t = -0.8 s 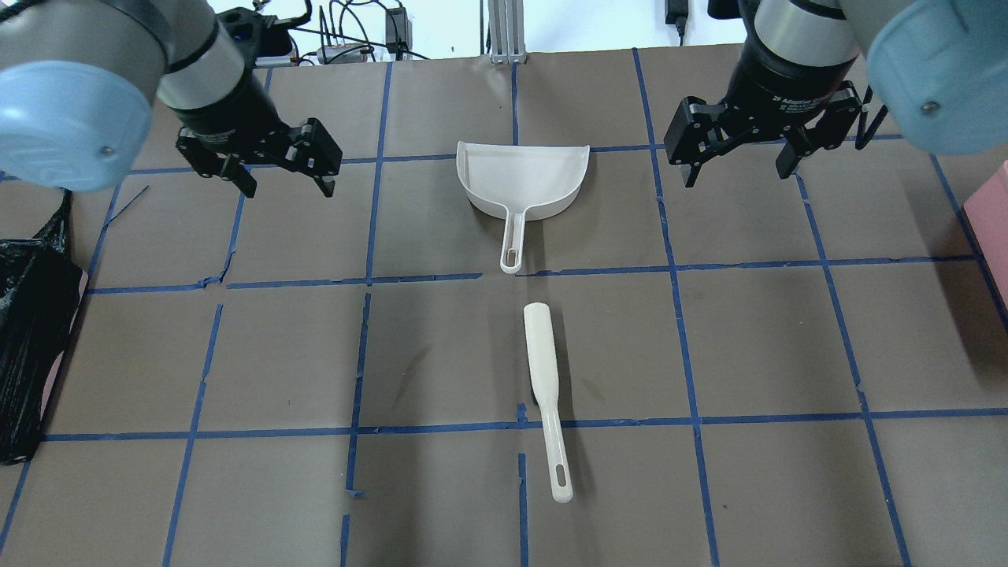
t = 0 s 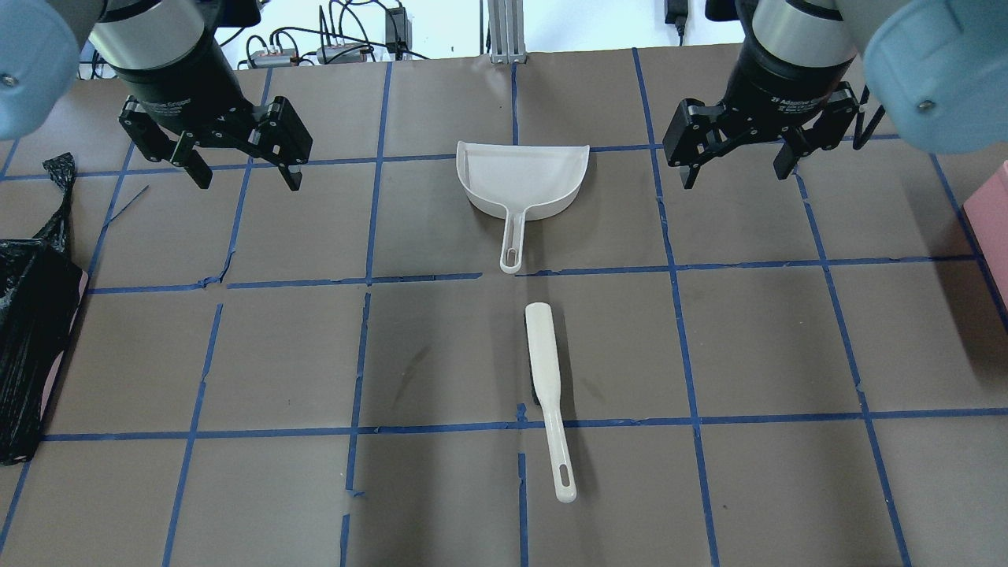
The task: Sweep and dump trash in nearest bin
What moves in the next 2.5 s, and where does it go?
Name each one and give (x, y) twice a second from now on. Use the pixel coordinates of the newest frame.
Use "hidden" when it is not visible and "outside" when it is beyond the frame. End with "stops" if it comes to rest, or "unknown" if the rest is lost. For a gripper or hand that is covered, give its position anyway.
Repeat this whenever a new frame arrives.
white hand brush: (548, 389) (551, 388) (578, 385) (600, 383) stops

